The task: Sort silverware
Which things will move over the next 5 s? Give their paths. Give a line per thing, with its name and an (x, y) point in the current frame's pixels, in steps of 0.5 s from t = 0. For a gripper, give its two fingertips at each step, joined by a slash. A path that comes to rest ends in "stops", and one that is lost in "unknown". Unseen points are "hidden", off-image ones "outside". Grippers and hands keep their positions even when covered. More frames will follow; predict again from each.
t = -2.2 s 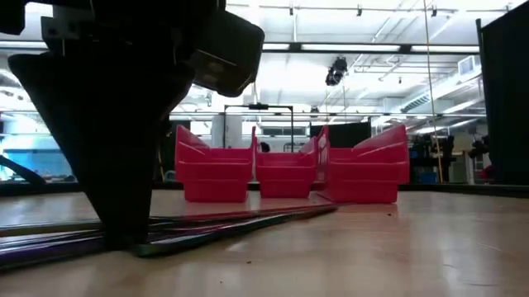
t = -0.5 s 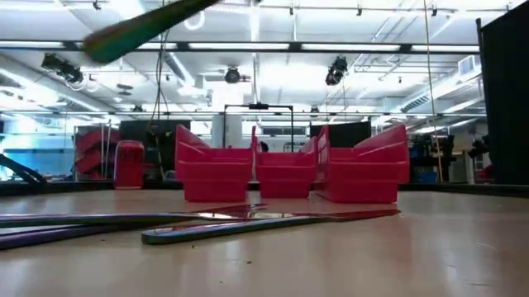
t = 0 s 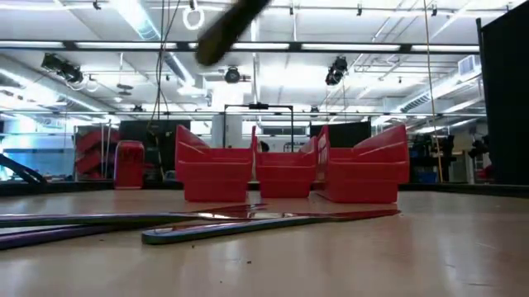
iridescent green-handled knife: (244, 15) (332, 2) hidden hidden hidden hidden hidden (332, 46) (334, 92) (346, 113) (352, 112)
right gripper: outside outside outside outside outside outside outside (330, 71)/(331, 78) (336, 109)/(340, 115) (352, 121)/(357, 125) (354, 119)/(359, 121)

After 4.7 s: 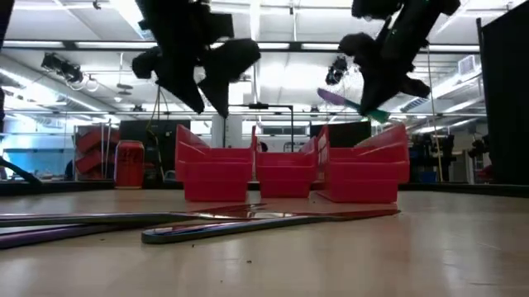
dark metallic knife: (149, 219) (149, 219) (149, 219) (149, 219) (149, 219) (149, 219) (152, 216) (154, 172) (172, 68) (235, 17) (315, 24)
iridescent purple-blue knife: (132, 224) (132, 224) (132, 224) (132, 224) (132, 224) (132, 224) (132, 224) (152, 223) stops
left gripper: (201, 113)/(226, 117) (209, 112)/(234, 114) (213, 113)/(237, 115) (193, 136)/(208, 134) (166, 180)/(174, 173) (146, 230)/(150, 218) (149, 233)/(150, 223) (153, 184)/(158, 178) (179, 114)/(188, 108) outside outside
right gripper: (360, 113)/(365, 116) (350, 122)/(356, 123) (334, 100)/(341, 112) (353, 34)/(354, 55) outside outside outside outside outside outside (341, 0)/(344, 0)

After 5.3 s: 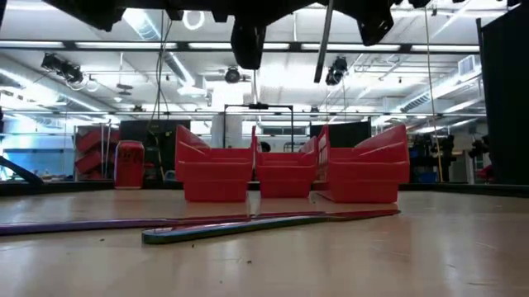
dark metallic knife: (328, 20) (328, 28) (336, 38) (344, 48) hidden hidden hidden hidden hidden hidden hidden
iridescent purple-blue knife: (155, 223) (155, 223) (155, 223) (155, 223) (155, 223) (155, 223) (155, 223) (155, 223) (155, 223) (152, 223) (145, 222)
iridescent metallic knife: (271, 223) (271, 223) (271, 223) (271, 223) (271, 223) (271, 223) (271, 223) (271, 223) (271, 223) (255, 223) (145, 229)
left gripper: (332, 0)/(329, 0) (341, 2)/(337, 0) (309, 19)/(316, 7) (277, 35)/(294, 14) (269, 45)/(288, 24) (268, 52)/(288, 33) (266, 82)/(284, 65) (261, 129)/(275, 119) (256, 177)/(267, 172) (250, 220)/(260, 214) (116, 229)/(142, 207)
right gripper: (318, 0)/(316, 0) outside outside (336, 37)/(339, 45) (340, 94)/(346, 101) (337, 128)/(347, 138) (337, 80)/(345, 96) (353, 40)/(354, 55) (368, 0)/(364, 15) (362, 0)/(358, 19) (362, 0)/(358, 19)

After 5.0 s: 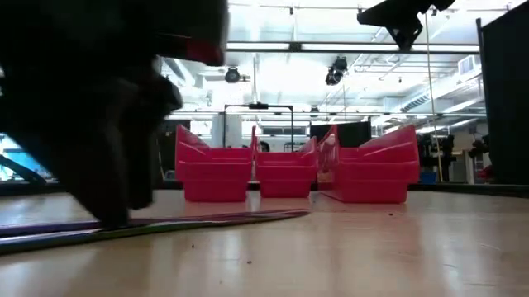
iridescent purple-blue knife: (145, 222) (143, 221) (142, 221) (142, 221) (146, 217) (148, 190) (138, 75) hidden hidden (298, 3) (306, 5)
iridescent metallic knife: (145, 229) (141, 229) (141, 229) (141, 229) (145, 227) (149, 224) (152, 223) stops
left gripper: (116, 229)/(142, 207) (110, 215)/(139, 196) (125, 237)/(143, 216) (142, 233)/(150, 220) (145, 230)/(151, 220) (145, 230)/(150, 221) outside outside outside outside outside
right gripper: (362, 0)/(358, 19) (362, 0)/(358, 19) (363, 0)/(359, 18) (364, 0)/(360, 18) (365, 0)/(361, 17) (366, 0)/(363, 15) (370, 0)/(366, 8) outside outside outside outside

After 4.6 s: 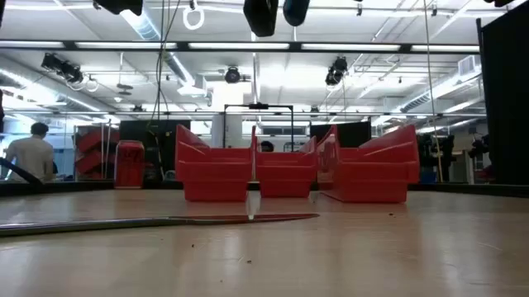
iridescent purple-blue knife: (298, 3) (308, 5) (342, 74) (373, 154) (394, 193) (408, 199) stops
left gripper: outside outside (267, 12)/(277, 0) (263, 25)/(273, 6) (258, 35)/(270, 12) (256, 37)/(267, 14) stops
right gripper: outside outside outside (331, 49)/(333, 54) (345, 49)/(347, 54) (369, 50)/(371, 54) (387, 78)/(390, 87) (404, 113)/(406, 128) (413, 140)/(417, 163) (392, 138)/(400, 171) (370, 137)/(384, 180)

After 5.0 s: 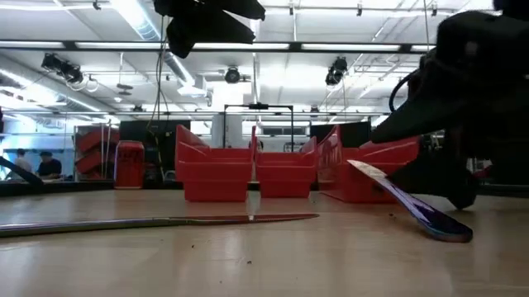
iridescent purple-blue knife: (408, 200) (408, 142) (407, 83) (394, 45) (368, 68) (350, 126) (338, 144) hidden hidden hidden hidden
left gripper: (254, 38)/(264, 14) (254, 38)/(264, 14) (254, 38)/(264, 13) (254, 38)/(264, 13) (254, 38)/(264, 13) (254, 38)/(264, 13) (254, 38)/(264, 13) (227, 67)/(239, 45) (169, 126)/(184, 112) (112, 185)/(128, 178) (4, 198)/(40, 190)
right gripper: (370, 137)/(384, 180) (370, 85)/(378, 115) (369, 33)/(373, 50) (367, 8)/(369, 16) (359, 49)/(361, 55) (343, 109)/(347, 115) (328, 85)/(341, 97) (329, 56)/(333, 71) (350, 28)/(344, 50) (372, 0)/(355, 28) (297, 94)/(315, 95)

